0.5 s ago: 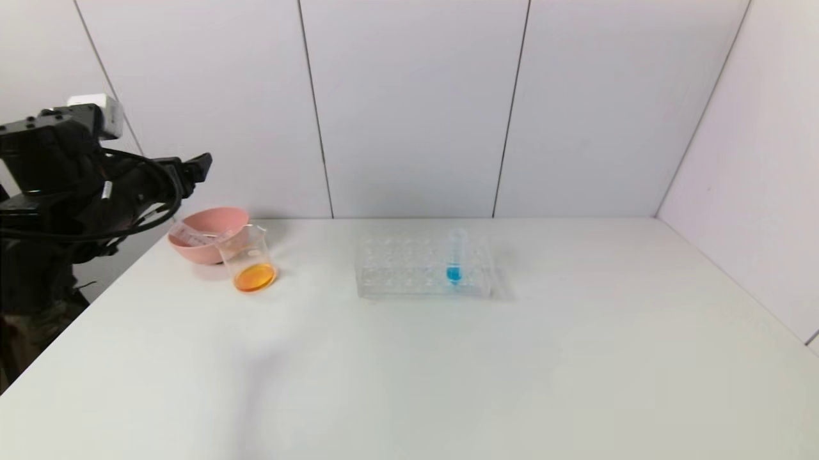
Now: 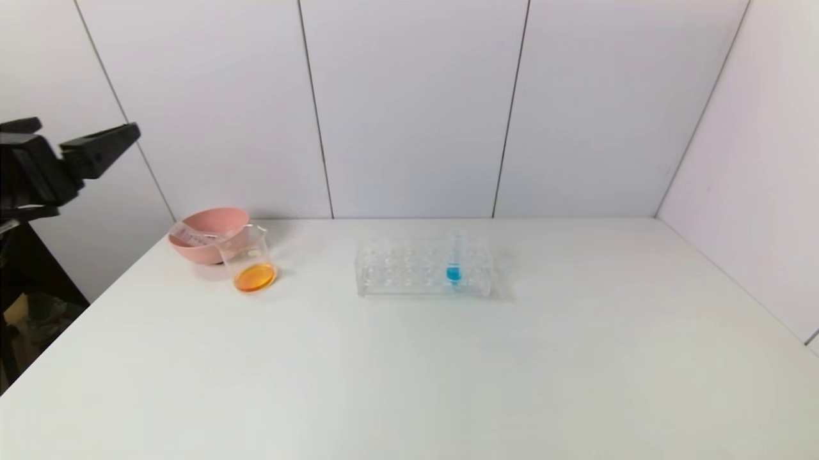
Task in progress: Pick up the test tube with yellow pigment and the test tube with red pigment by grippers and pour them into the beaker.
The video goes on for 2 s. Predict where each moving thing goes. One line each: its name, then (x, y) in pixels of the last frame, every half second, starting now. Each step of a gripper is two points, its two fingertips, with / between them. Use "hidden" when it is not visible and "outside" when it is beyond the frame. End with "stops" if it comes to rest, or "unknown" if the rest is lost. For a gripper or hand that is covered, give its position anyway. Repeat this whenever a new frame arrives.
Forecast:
robot's left gripper: (10, 122)/(105, 126) outside outside outside outside

